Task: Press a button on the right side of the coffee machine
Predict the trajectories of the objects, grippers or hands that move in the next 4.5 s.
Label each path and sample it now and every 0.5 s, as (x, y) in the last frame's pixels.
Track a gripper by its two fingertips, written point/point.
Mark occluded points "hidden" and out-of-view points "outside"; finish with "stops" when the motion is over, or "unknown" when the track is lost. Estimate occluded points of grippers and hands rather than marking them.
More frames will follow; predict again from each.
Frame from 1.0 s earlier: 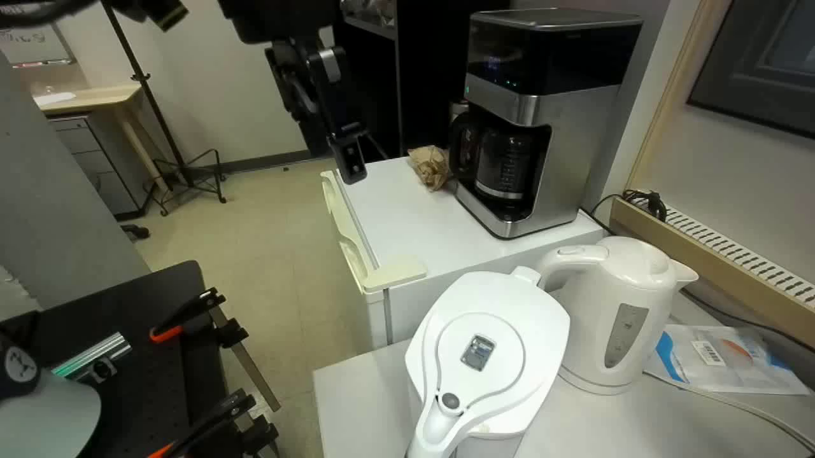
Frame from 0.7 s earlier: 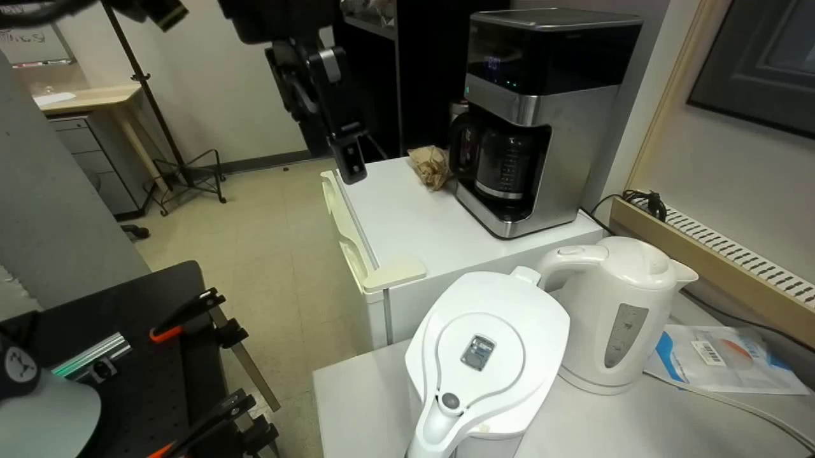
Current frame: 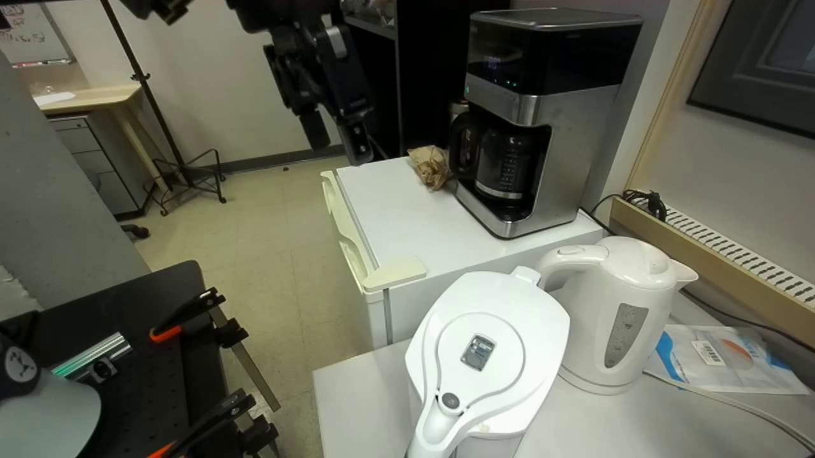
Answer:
gripper: (364, 163)/(327, 151) (415, 107)/(369, 129) (456, 101)/(440, 112) (469, 98)/(469, 99) (487, 93)/(486, 94) (504, 96)/(503, 97) (508, 104)/(507, 104) (508, 104)/(507, 105) (484, 91)/(483, 92) (456, 89)/(455, 90)

